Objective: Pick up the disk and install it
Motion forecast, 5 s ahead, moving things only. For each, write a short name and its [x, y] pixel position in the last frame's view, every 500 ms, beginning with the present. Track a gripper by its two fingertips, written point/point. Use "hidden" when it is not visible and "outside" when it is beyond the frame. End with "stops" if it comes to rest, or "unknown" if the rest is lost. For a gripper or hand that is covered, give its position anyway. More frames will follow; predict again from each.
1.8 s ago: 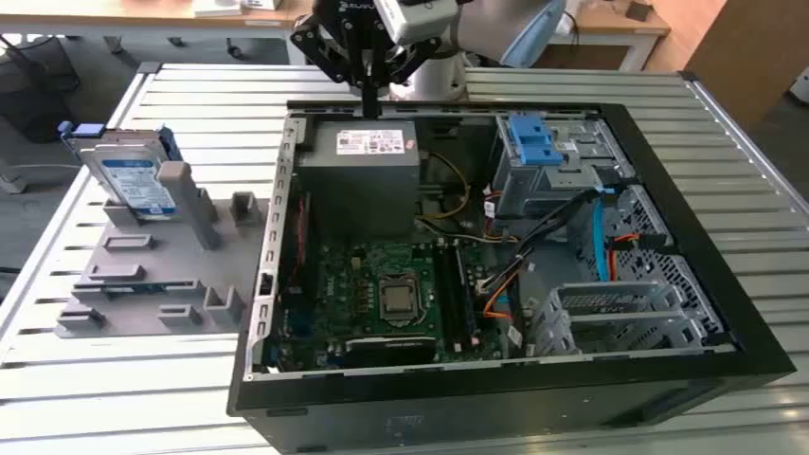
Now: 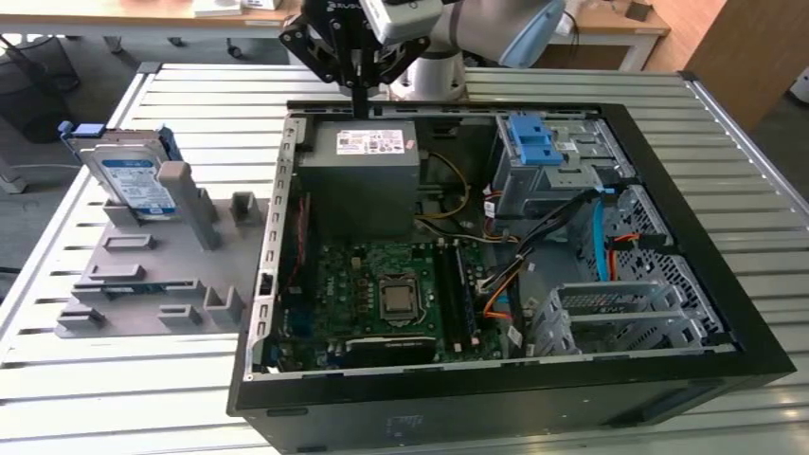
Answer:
gripper: [362, 115]/[362, 115] [357, 115]/[357, 115] [353, 115]/[352, 115] [349, 115]/[348, 115] [345, 116]/[345, 116] [342, 116]/[341, 116] [337, 116]/[337, 116] [333, 116]/[332, 116] stops

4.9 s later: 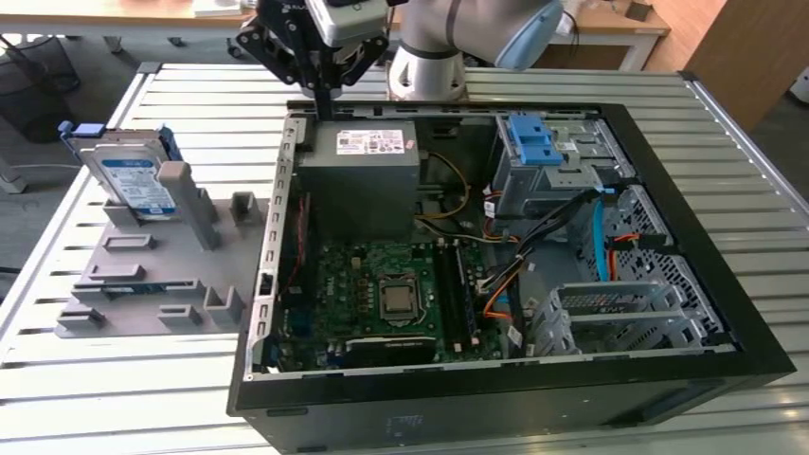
gripper: [328, 117]/[327, 117] [324, 117]/[323, 117] [319, 117]/[319, 117] [313, 117]/[313, 117] [306, 118]/[305, 117] [297, 118]/[296, 118] [286, 117]/[286, 117] [281, 115]/[280, 115] [281, 115]/[280, 115] [279, 115]/[278, 115] [273, 115]/[273, 114]

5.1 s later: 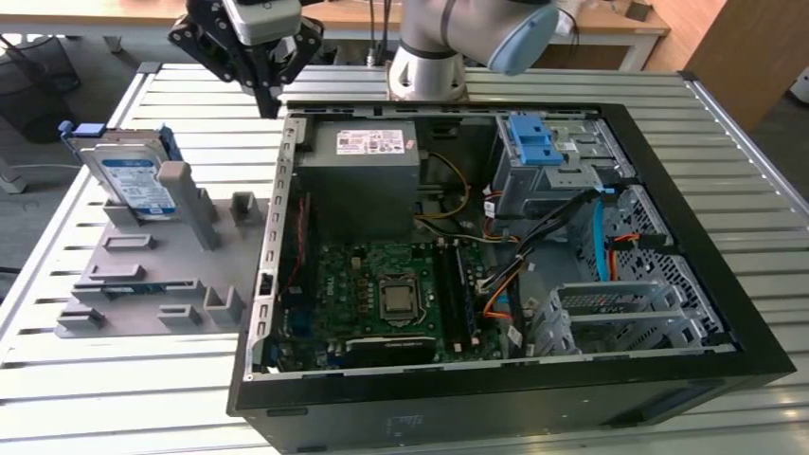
gripper: [272, 114]/[271, 114] [266, 113]/[266, 113] [258, 112]/[258, 112] [246, 111]/[246, 111] [235, 111]/[234, 111] [231, 111]/[231, 111] [231, 111]/[231, 111] [228, 111]/[227, 111] [222, 111]/[222, 111] [215, 111]/[215, 111] [208, 111]/[207, 111]

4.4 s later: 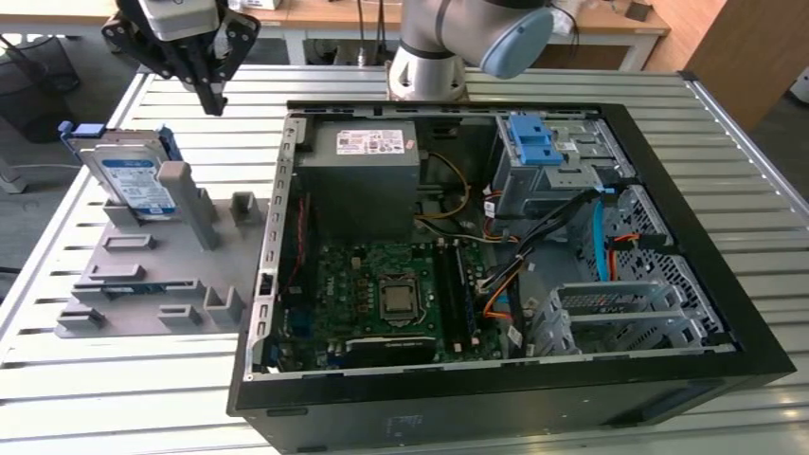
gripper: [217, 111]/[216, 111] [209, 111]/[209, 111] [203, 111]/[202, 111] [197, 112]/[196, 112] [189, 112]/[189, 112] [182, 111]/[181, 111] [171, 111]/[171, 111] [167, 112]/[166, 112] [156, 112]/[156, 112] [146, 112]/[146, 112] [135, 112]/[134, 112]

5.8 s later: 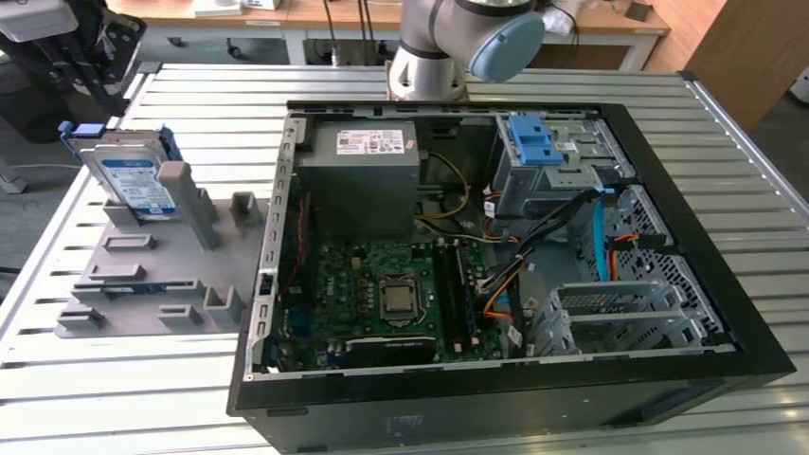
gripper: [117, 112]/[117, 112] [106, 111]/[106, 111] [97, 109]/[97, 109] [88, 107]/[87, 107] [78, 107]/[77, 107] [70, 107]/[69, 107] stops

